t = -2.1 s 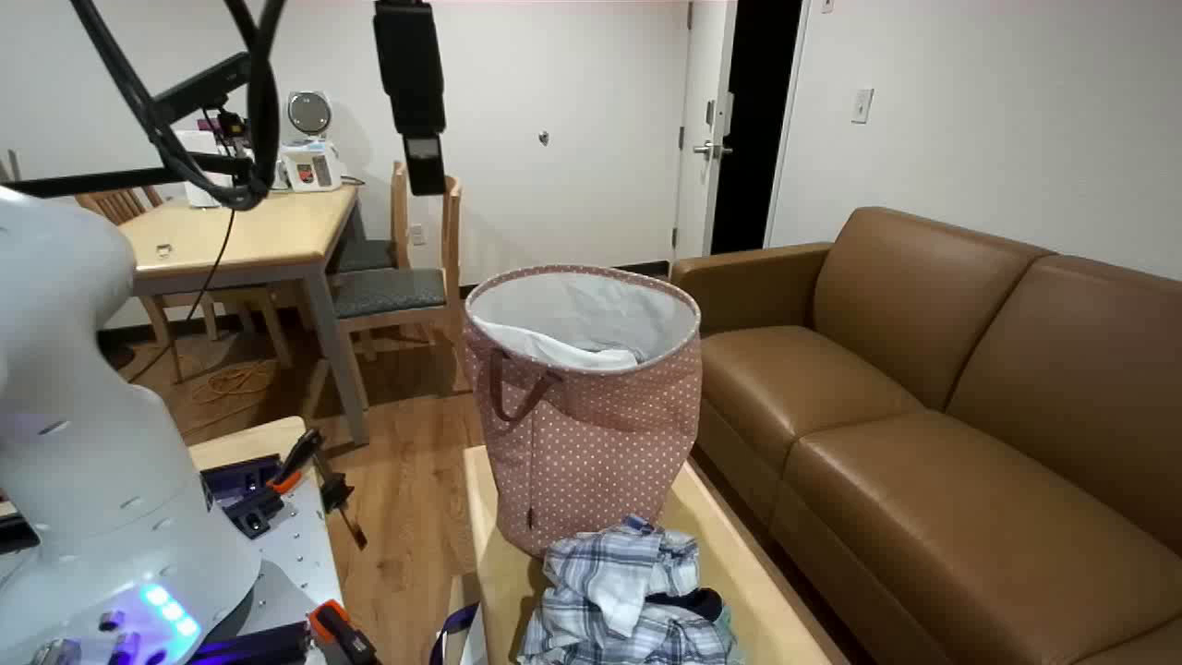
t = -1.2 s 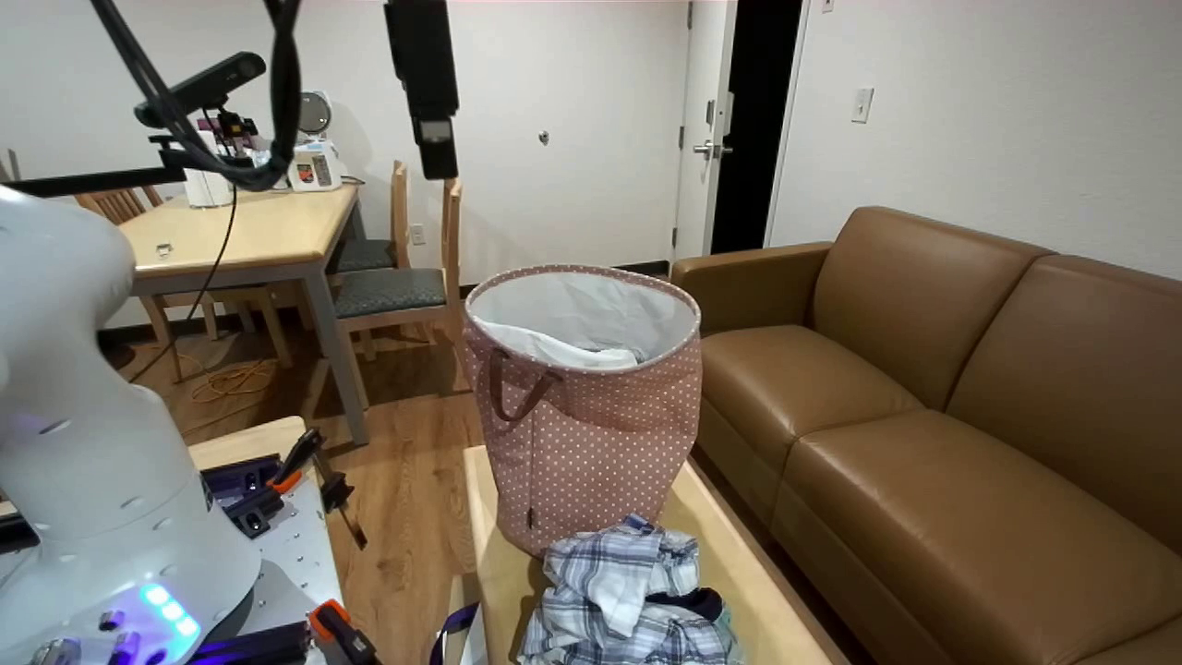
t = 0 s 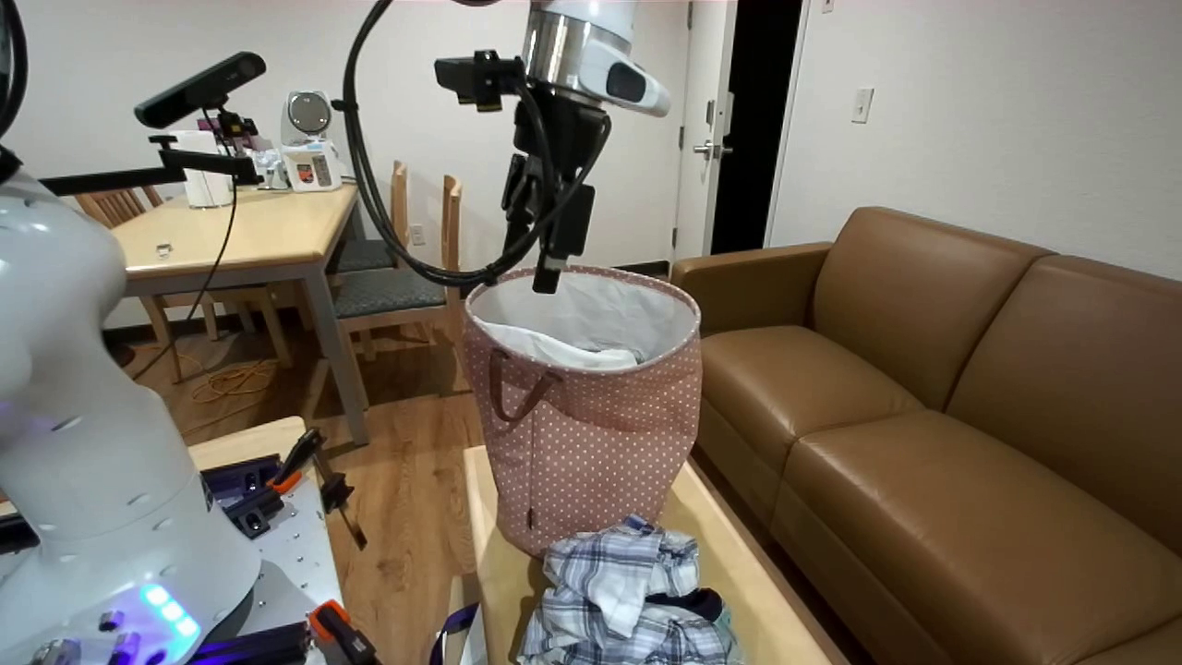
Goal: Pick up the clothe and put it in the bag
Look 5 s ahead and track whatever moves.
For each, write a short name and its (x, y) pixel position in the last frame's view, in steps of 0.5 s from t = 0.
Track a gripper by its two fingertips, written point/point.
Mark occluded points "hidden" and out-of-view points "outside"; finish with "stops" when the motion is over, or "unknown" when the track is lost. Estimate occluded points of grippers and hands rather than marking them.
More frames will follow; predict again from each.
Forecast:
gripper: (542, 291)/(515, 262) (532, 372)/(515, 330) (496, 464)/(491, 417) (533, 462)/(531, 417) (528, 522)/(538, 477) (549, 580)/(565, 538) (569, 587)/(582, 543) (598, 601)/(607, 553) (620, 589)/(615, 544) (600, 639)/(596, 593) (610, 646)/(606, 615)

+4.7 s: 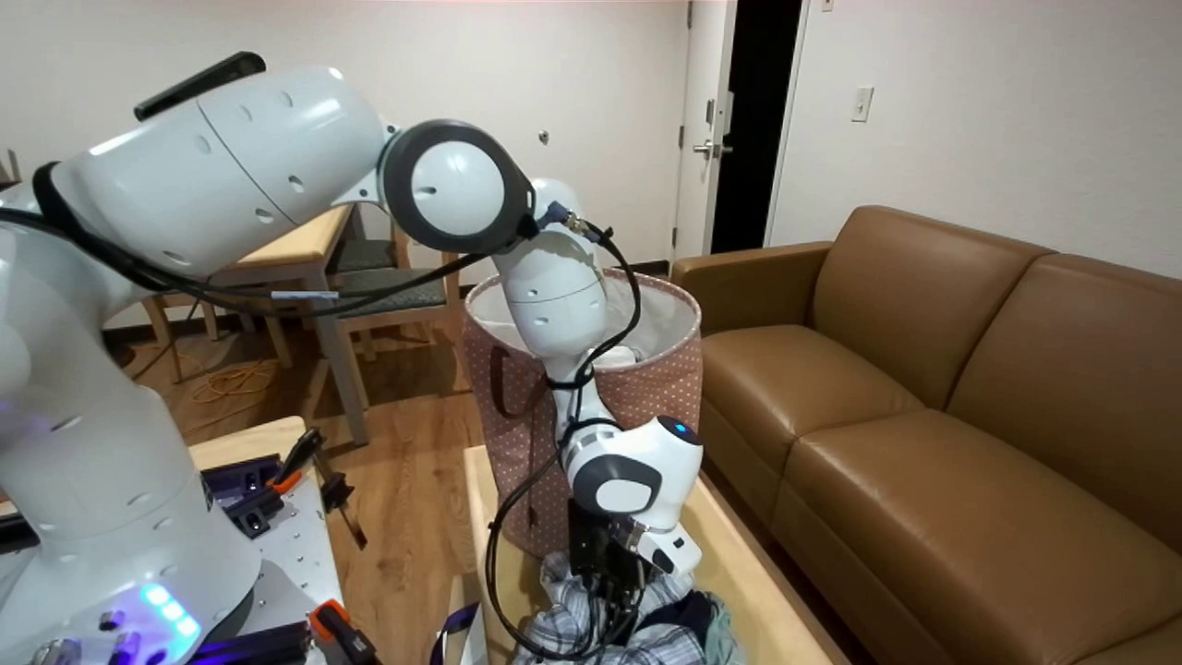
blue and white plaid cloth: (613, 623) (617, 621) (620, 619) (625, 615) (639, 603) (678, 579) (740, 542) (733, 538) (738, 524) (742, 509) (663, 528)
gripper: (602, 650)/(598, 608) (613, 640)/(610, 620) (614, 627)/(613, 620) (627, 605)/(627, 599) (635, 588)/(634, 581) (680, 557)/(678, 550) (732, 497)/(730, 490) (726, 493)/(723, 487) (741, 435)/(736, 431) (752, 431)/(747, 427) (679, 430)/(674, 427)

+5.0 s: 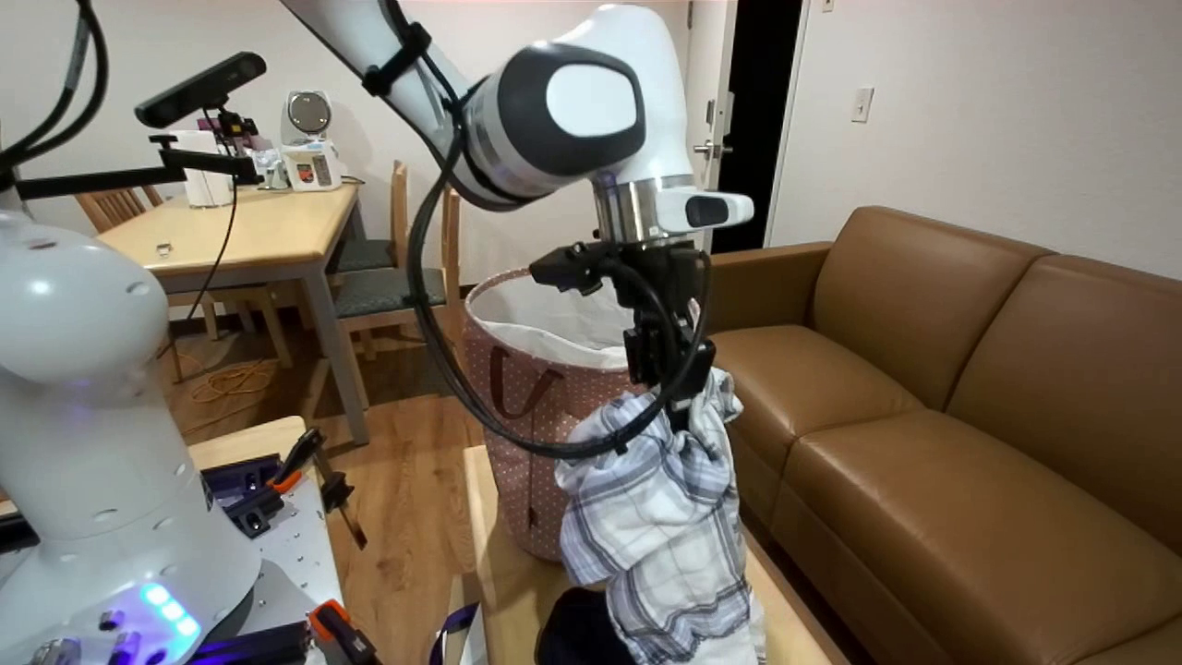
blue and white plaid cloth: (663, 528) (637, 473) (605, 336) (574, 253) (556, 201) (542, 134) (557, 129) (571, 240) (561, 310) (556, 337) (561, 361)
gripper: (679, 430)/(674, 427) (656, 363)/(651, 361) (632, 220)/(627, 222) (561, 111)/(558, 117) (554, 77)/(550, 84) outside outside (596, 156)/(592, 161) (559, 284)/(555, 286) (564, 288)/(559, 290) (566, 347)/(562, 347)

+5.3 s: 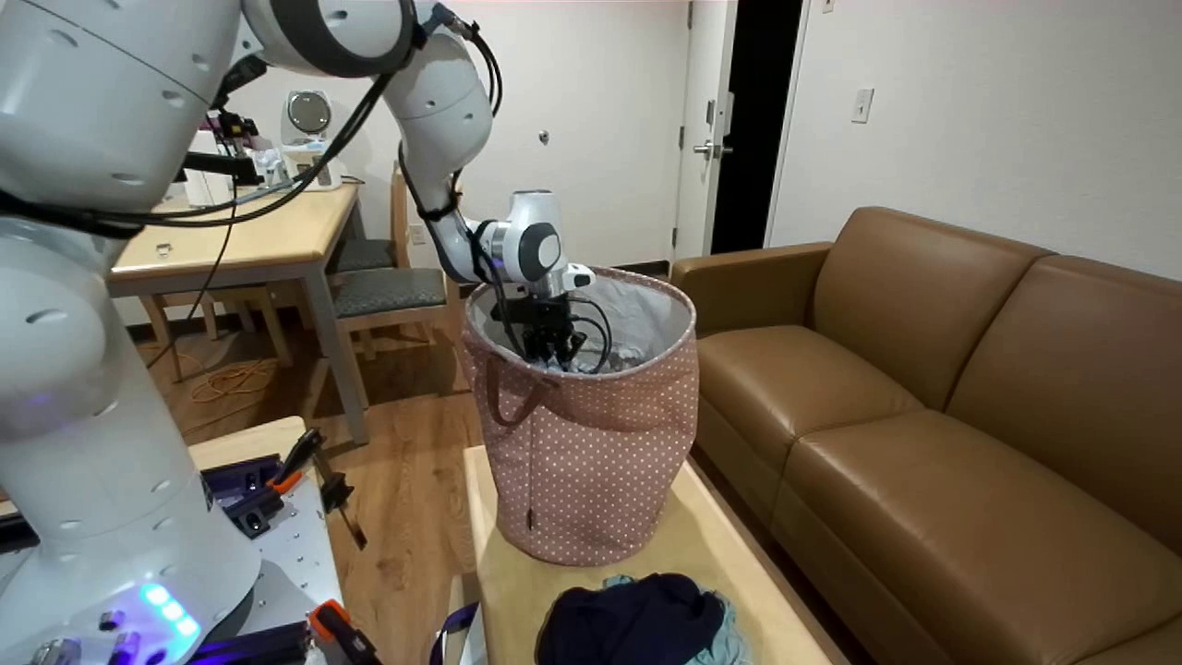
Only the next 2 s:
gripper: (562, 376)/(558, 376) (566, 384)/(553, 381) (566, 368)/(533, 364) (549, 306)/(506, 307) (529, 275)/(488, 274)

